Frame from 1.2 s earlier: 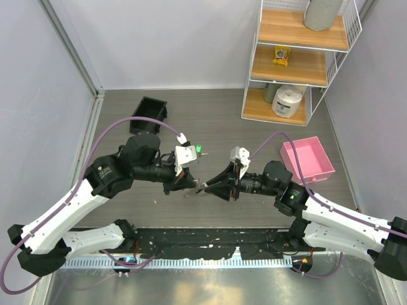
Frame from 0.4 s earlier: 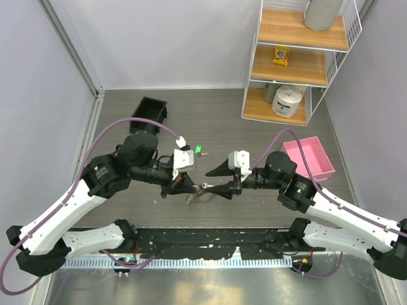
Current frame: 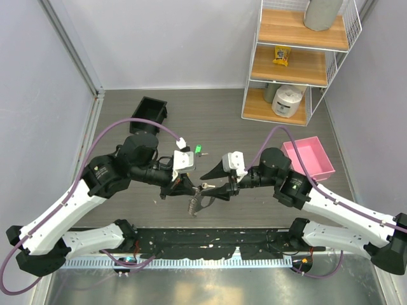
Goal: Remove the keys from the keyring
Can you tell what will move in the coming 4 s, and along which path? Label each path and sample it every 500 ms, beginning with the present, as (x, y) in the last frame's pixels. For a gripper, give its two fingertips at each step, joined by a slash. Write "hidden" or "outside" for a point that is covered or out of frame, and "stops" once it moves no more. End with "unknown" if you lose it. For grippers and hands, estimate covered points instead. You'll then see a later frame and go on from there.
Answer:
large metal keyring with small rings: (201, 202) (205, 203) (201, 203) (207, 195) (212, 179) (233, 176) (244, 167) (246, 162) (246, 161)
key with blue tag: hidden hidden hidden hidden hidden (172, 179) (167, 168) (170, 162) (170, 161)
robot's left gripper: (196, 192)/(196, 192) (195, 192)/(195, 192) (194, 192)/(194, 193) (192, 195)/(192, 195) (188, 184)/(188, 184) (175, 175)/(175, 175) (159, 162)/(167, 160) (142, 160)/(160, 154) (102, 145)/(123, 131)
robot's right gripper: (201, 193)/(200, 179) (197, 196)/(196, 187) (198, 191)/(198, 190) (206, 181)/(206, 180) (221, 159)/(222, 159) (240, 157)/(241, 157) (257, 150)/(257, 150) (256, 137)/(275, 143) (302, 117)/(326, 128)

